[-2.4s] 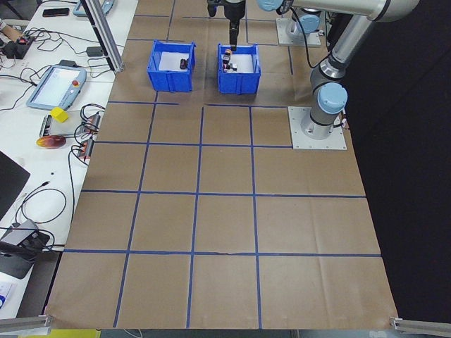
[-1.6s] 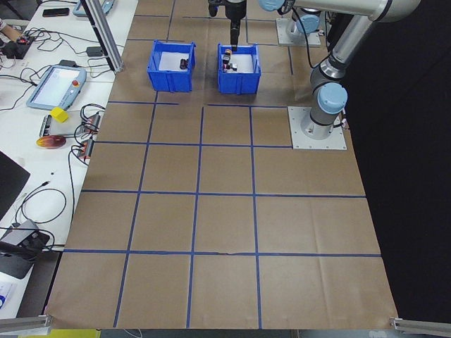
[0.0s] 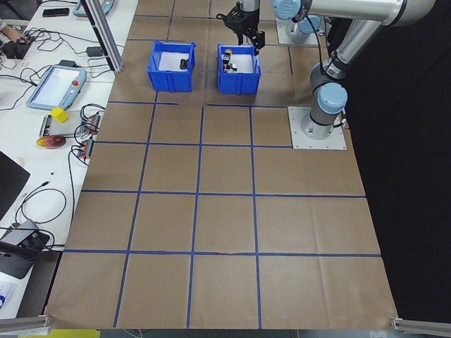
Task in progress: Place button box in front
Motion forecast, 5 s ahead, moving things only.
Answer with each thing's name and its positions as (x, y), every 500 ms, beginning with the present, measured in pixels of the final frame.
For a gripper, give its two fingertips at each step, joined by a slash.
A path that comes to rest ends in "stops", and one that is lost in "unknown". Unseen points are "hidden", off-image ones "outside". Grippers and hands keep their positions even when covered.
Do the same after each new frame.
blue bin with push buttons: (239, 69) (239, 69) (239, 69) (239, 69) (239, 69) (239, 69) (239, 69) (239, 69) (239, 67) (239, 62) (211, 56)
blue bin with dark cylinders: (171, 66) (171, 66) (171, 66) (171, 66) (171, 66) (171, 66) (170, 64) (168, 54) (169, 36) (178, 18) (185, 11)
right gripper: (240, 44)/(256, 55) (246, 47)/(264, 54) (251, 50)/(271, 54) (255, 53)/(277, 54) (253, 55)/(273, 56) (250, 58)/(270, 58) (250, 62)/(267, 62) (252, 64)/(263, 64) (254, 62)/(259, 62) (254, 57)/(259, 57) (229, 50)/(233, 50)
left gripper: outside outside outside (182, 36)/(201, 38) (182, 47)/(199, 49) (181, 59)/(197, 61) (184, 60)/(193, 61) (185, 48)/(190, 49) (187, 29)/(191, 30) (193, 11)/(198, 12) outside

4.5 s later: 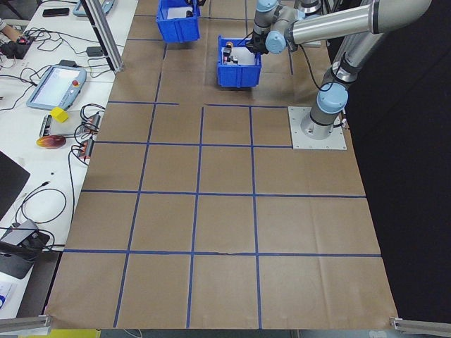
blue bin with push buttons: (239, 62) (210, 55) (188, 52) (183, 57) (179, 62) (176, 65) stops
blue bin with dark cylinders: (178, 17) (185, 11) (192, 6) (199, 4) (206, 3) (211, 5) (215, 11) (220, 16) (223, 26) (227, 35) (230, 44)
right gripper: (254, 56)/(259, 56) (227, 50)/(231, 50) (205, 46)/(210, 47) (196, 48)/(203, 50) (186, 50)/(197, 53) (190, 47)/(202, 51) (209, 37)/(221, 44) (228, 27)/(240, 38) (230, 32)/(238, 43) (232, 38)/(235, 49) (233, 44)/(233, 54)
left gripper: (194, 10)/(198, 11) outside outside outside outside outside outside (235, 11)/(239, 11) (239, 19)/(243, 20) (243, 29)/(247, 29) (247, 38)/(251, 39)

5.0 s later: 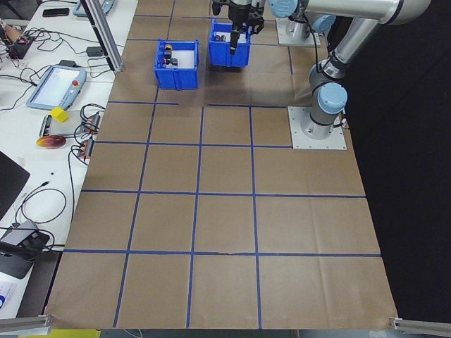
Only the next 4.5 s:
blue bin with dark cylinders: (230, 44) (232, 50) (232, 53) stops
left gripper: (247, 37)/(251, 38) (248, 44)/(252, 45) (247, 48)/(254, 49) (245, 45)/(255, 47) (241, 39)/(255, 42) (239, 34)/(255, 37) outside outside outside outside

